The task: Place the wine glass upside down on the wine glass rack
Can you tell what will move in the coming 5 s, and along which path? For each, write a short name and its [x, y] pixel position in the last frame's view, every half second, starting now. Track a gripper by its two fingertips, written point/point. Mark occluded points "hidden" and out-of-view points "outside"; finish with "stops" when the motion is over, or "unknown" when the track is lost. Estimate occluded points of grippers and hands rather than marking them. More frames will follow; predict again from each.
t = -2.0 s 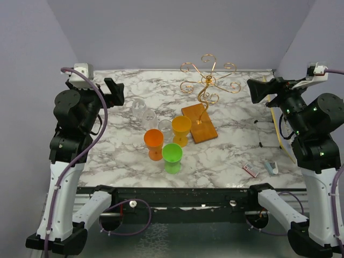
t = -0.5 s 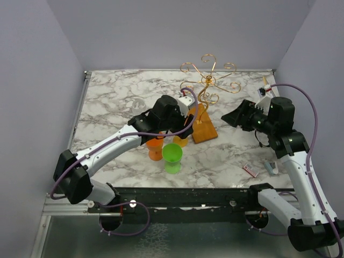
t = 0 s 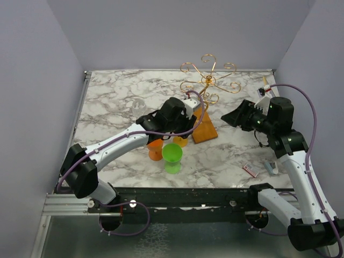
yellow plastic wine glass: [181, 130] [180, 131] [187, 125] [199, 105] [213, 78] [225, 63] [237, 50] [244, 43] [245, 44] [243, 58] [235, 95]
robot's left gripper: [187, 128]/[193, 132] [188, 134]/[188, 134] [194, 128]/[194, 128] [195, 118]/[195, 118] [204, 84]/[204, 84] [215, 62]/[215, 62] [228, 54]/[228, 54] [228, 54]/[228, 54] [230, 56]/[230, 56] [216, 70]/[225, 82] [184, 81]/[201, 95]
robot's right gripper: [223, 117]/[232, 119] [223, 115]/[231, 118] [224, 115]/[233, 119] [235, 105]/[242, 107] [244, 83]/[245, 84] [257, 59]/[252, 62] [259, 43]/[252, 47] [264, 38]/[259, 39] [262, 36]/[260, 37] [258, 49]/[258, 49] [245, 83]/[246, 83]

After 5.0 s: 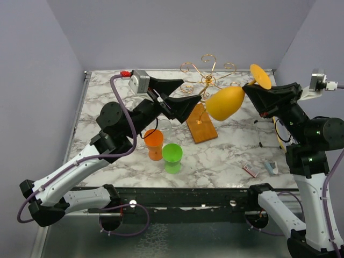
yellow plastic wine glass: [235, 95] [227, 114] [222, 111] [215, 110] [212, 108] [209, 109] [208, 108] [208, 108] [207, 108] [206, 109] [204, 109]
robot's left gripper: [184, 81]/[201, 95] [183, 89]/[203, 100] [173, 79]/[190, 83] [173, 86]/[189, 87] [179, 90]/[191, 91] [180, 91]/[191, 91] [183, 91]/[193, 91] [186, 90]/[193, 90] stops
robot's right gripper: [246, 83]/[246, 82] [230, 104]/[231, 104] [225, 101]/[225, 101] [216, 100]/[217, 99] [212, 100]/[212, 100] [208, 102]/[208, 102] [208, 100]/[209, 100] [210, 99]/[211, 99] [208, 100]/[209, 100] [207, 101]/[207, 100] [205, 101]/[205, 101]

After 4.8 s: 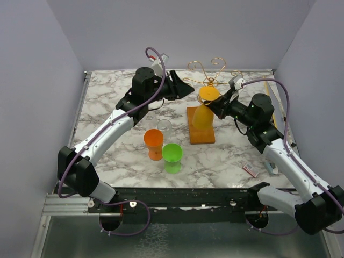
yellow plastic wine glass: [205, 109] [204, 110] [204, 109] [205, 107] [206, 105] [205, 101] [203, 101] [199, 102] [201, 106] [199, 108] [206, 112]
robot's left gripper: [189, 90]/[194, 89] [184, 88]/[193, 88] [195, 92]/[200, 90] [200, 92]/[202, 91] [202, 90]/[202, 90] [203, 89]/[203, 89] [199, 88]/[199, 88] [194, 89]/[194, 89] [200, 95]/[200, 95] [203, 93]/[204, 93] [197, 90]/[205, 88]
robot's right gripper: [205, 101]/[205, 101] [204, 102]/[204, 101] [204, 101]/[204, 101] [205, 101]/[205, 101] [205, 100]/[205, 99] [206, 105]/[213, 99] [216, 109]/[225, 103] [224, 106]/[234, 102] [228, 104]/[238, 102] [231, 104]/[241, 103] [236, 106]/[247, 106]

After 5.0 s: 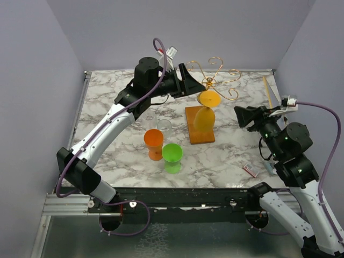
clear wine glass: [150, 121] [150, 121] [150, 121] [150, 121] [149, 122] [145, 120] [140, 109] [142, 82] [144, 59] [144, 44] [145, 46]
robot's left gripper: [197, 90]/[205, 88] [174, 88]/[189, 92] [148, 103]/[159, 105] [152, 114]/[158, 114] [156, 118]/[156, 118] [148, 120]/[148, 120] [143, 106]/[143, 106] [143, 79]/[143, 79] [142, 61]/[142, 61] [137, 52]/[137, 52] [140, 57]/[140, 57]
robot's right gripper: [236, 106]/[247, 106] [227, 118]/[237, 116] [230, 116]/[241, 116] [231, 115]/[241, 115] [230, 114]/[241, 114] [230, 113]/[240, 113] [233, 105]/[243, 106] [218, 89]/[226, 87] [198, 64]/[203, 64] [170, 51]/[174, 59] [154, 44]/[154, 54]

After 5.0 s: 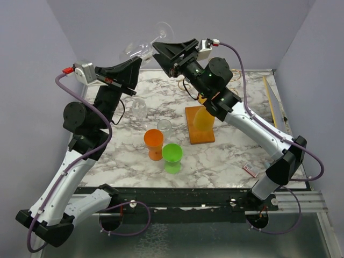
clear wine glass: [145, 46] [144, 49] [144, 52] [145, 56] [154, 66] [164, 78] [164, 95] [165, 104] [165, 107] [162, 105] [160, 105]
robot's left gripper: [140, 57]/[140, 57] [137, 61]/[137, 61] [137, 64]/[137, 64] [133, 69]/[139, 72] [113, 78]/[132, 80] [150, 73]/[167, 80] [168, 90]/[174, 98] [171, 96]/[173, 100] [173, 101]/[173, 101] [170, 98]/[170, 98] [159, 90]/[159, 90]
robot's right gripper: [154, 44]/[154, 54] [154, 36]/[152, 44] [154, 37]/[154, 42] [153, 38]/[153, 38] [161, 42]/[162, 42] [165, 59]/[165, 59] [161, 82]/[161, 82] [161, 90]/[161, 89] [161, 93]/[161, 92] [165, 89]/[166, 82] [177, 84]/[180, 76]

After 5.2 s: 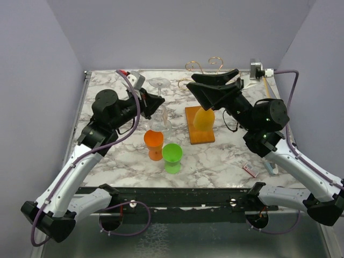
yellow plastic wine glass: [206, 111] [206, 111] [206, 111] [206, 111] [205, 111] [200, 111] stops
clear wine glass: [159, 106] [171, 107] [180, 106] [185, 104] [186, 103] [186, 99] [184, 97] [179, 95] [178, 98] stops
robot's left gripper: [164, 98]/[164, 98] [179, 101]/[179, 101] [187, 102]/[187, 103] [192, 99]/[192, 99] [193, 96]/[193, 96] [191, 91]/[191, 91] [189, 89]/[189, 89] [182, 87]/[182, 87] [181, 93]/[181, 93] [182, 93]/[185, 97] [174, 92]/[185, 101]
robot's right gripper: [189, 83]/[193, 74] [207, 84]/[212, 75] [211, 88]/[216, 79] [211, 87]/[216, 79] [207, 85]/[213, 78] [205, 86]/[212, 80] stops

